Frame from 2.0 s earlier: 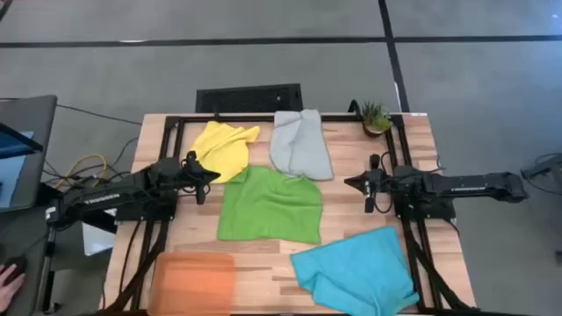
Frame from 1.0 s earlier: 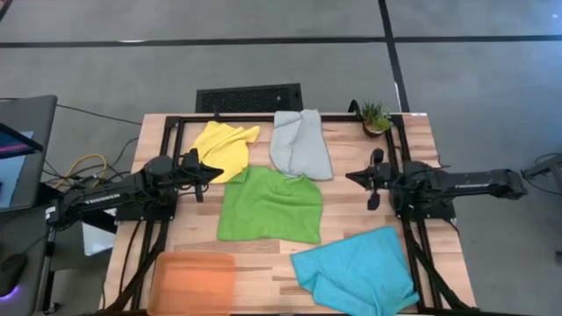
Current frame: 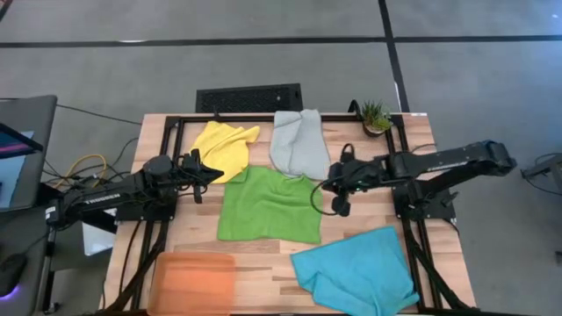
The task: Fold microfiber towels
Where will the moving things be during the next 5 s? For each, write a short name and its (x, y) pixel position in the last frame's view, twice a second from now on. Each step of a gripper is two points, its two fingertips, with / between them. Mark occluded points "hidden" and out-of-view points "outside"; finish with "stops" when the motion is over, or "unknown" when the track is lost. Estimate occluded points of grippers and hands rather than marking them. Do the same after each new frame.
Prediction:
robot's left gripper: (225, 173)/(225, 173) (225, 173)/(225, 173) (225, 174)/(225, 174) (225, 174)/(225, 174) (225, 172)/(225, 172) (222, 160)/(222, 160) (235, 170)/(235, 170) (235, 179)/(236, 185) (238, 181)/(239, 188) (239, 178)/(239, 184) (237, 175)/(237, 181)
robot's right gripper: (321, 189)/(322, 188) (305, 187)/(309, 179) (305, 183)/(311, 176) (305, 181)/(309, 176) (307, 180)/(307, 179) (307, 167)/(307, 167) (306, 171)/(306, 171) (303, 171)/(303, 170) stops

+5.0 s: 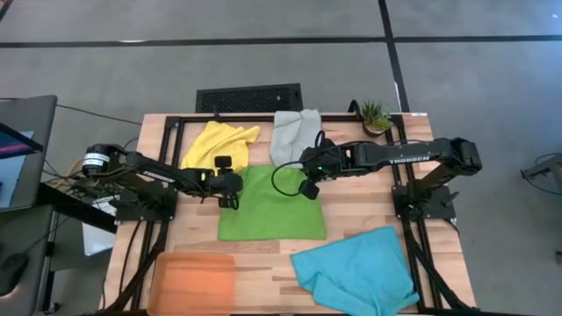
green microfiber towel: (271, 203) (271, 203) (273, 203) (274, 206) (273, 211) stops
robot's left gripper: (237, 175)/(237, 181) (237, 177)/(237, 178) (241, 181)/(241, 181) (244, 187)/(244, 187) (237, 206)/(237, 206) (237, 207)/(237, 207) (237, 204)/(237, 204) (238, 202)/(238, 208) (245, 204)/(246, 211) (243, 215)/(243, 222) (243, 212)/(243, 219)
robot's right gripper: (301, 170)/(302, 169) (301, 170)/(302, 170) (305, 168)/(305, 168) (311, 179)/(312, 179) (319, 197)/(320, 197) (322, 200)/(322, 200) (321, 195)/(321, 194) (321, 195)/(321, 194) (321, 195)/(321, 194) (320, 191)/(320, 191) (320, 188)/(320, 187)

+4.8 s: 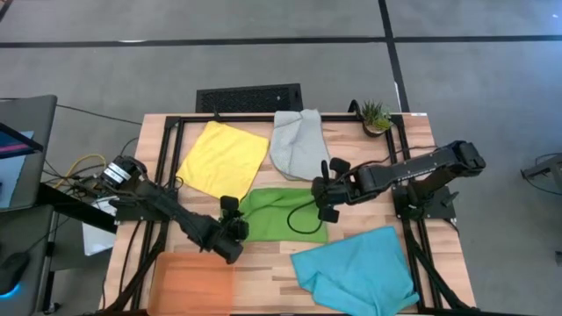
green microfiber towel: (276, 215) (275, 214) (276, 214) (276, 213) (279, 209) (281, 203) (281, 209) (281, 214) (281, 218) stops
robot's left gripper: (244, 213)/(243, 220) (244, 210)/(243, 216) (244, 207)/(244, 213) (245, 206)/(245, 208) (237, 200)/(237, 200) (236, 183)/(236, 183) (238, 196)/(238, 196) (237, 207)/(237, 207) (235, 221)/(235, 221) (235, 227)/(235, 227) (237, 225)/(237, 225)
robot's right gripper: (320, 189)/(320, 189) (320, 188)/(320, 187) (320, 188)/(320, 187) (320, 188)/(320, 187) (321, 176)/(321, 176) (324, 165)/(324, 165) (323, 177)/(323, 176) (325, 189)/(325, 189) (331, 203)/(331, 203) (329, 214)/(329, 213) (331, 214)/(331, 212)

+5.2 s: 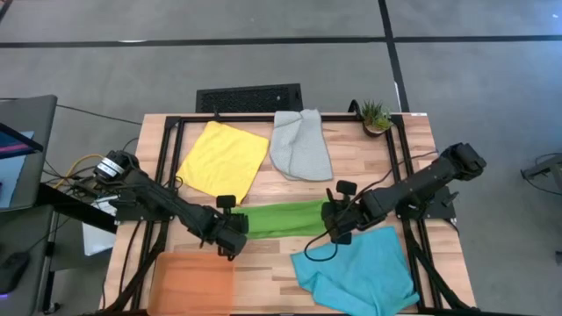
robot's left gripper: (238, 223)/(238, 223) (237, 220)/(237, 227) (235, 216)/(237, 225) (233, 215)/(234, 224) (241, 216)/(243, 225) (249, 208)/(251, 216) (242, 211)/(244, 219) stops
robot's right gripper: (330, 213)/(330, 209) (329, 214)/(331, 204) (327, 207)/(329, 197) (316, 200)/(317, 192) (305, 201)/(304, 194) (315, 202)/(314, 194) (325, 206)/(326, 199) (329, 203)/(331, 196) stops

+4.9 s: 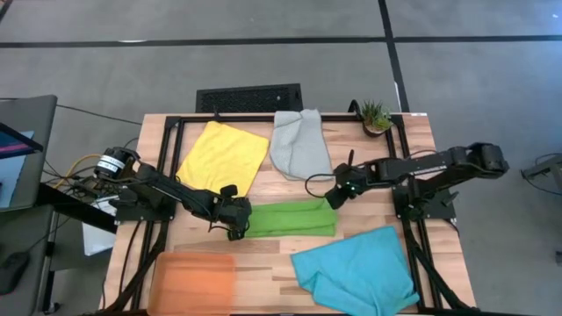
green microfiber towel: (282, 219) (282, 219) (282, 219) (280, 219) (278, 219) (276, 218) (273, 217) (263, 217) (258, 218) stops
robot's right gripper: (330, 198)/(335, 194) (325, 203)/(329, 200) (326, 204)/(329, 200) (322, 201)/(322, 201) (306, 198)/(306, 198) (298, 195)/(298, 195) (292, 192)/(292, 192) (277, 193)/(277, 193) (258, 198)/(258, 198) stops

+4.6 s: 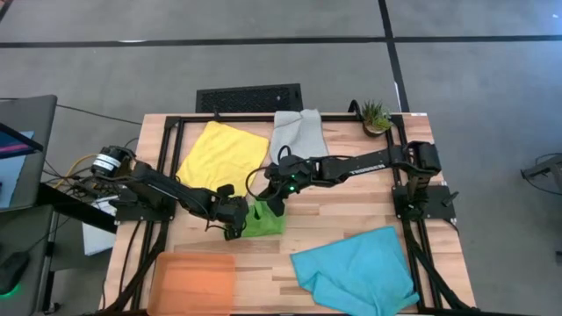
robot's left gripper: (240, 209)/(242, 217) (230, 205)/(233, 213) (217, 212)/(219, 220) (221, 213)/(223, 221) (231, 211)/(233, 219) (219, 203)/(221, 212) (214, 204)/(218, 213) stops
robot's right gripper: (257, 199)/(257, 199) (256, 199)/(257, 199) (256, 199)/(256, 198) (257, 199)/(257, 199) (257, 198)/(257, 197) (253, 194)/(253, 194) (251, 191)/(251, 191) (247, 197)/(248, 197) (240, 201)/(240, 201) stops

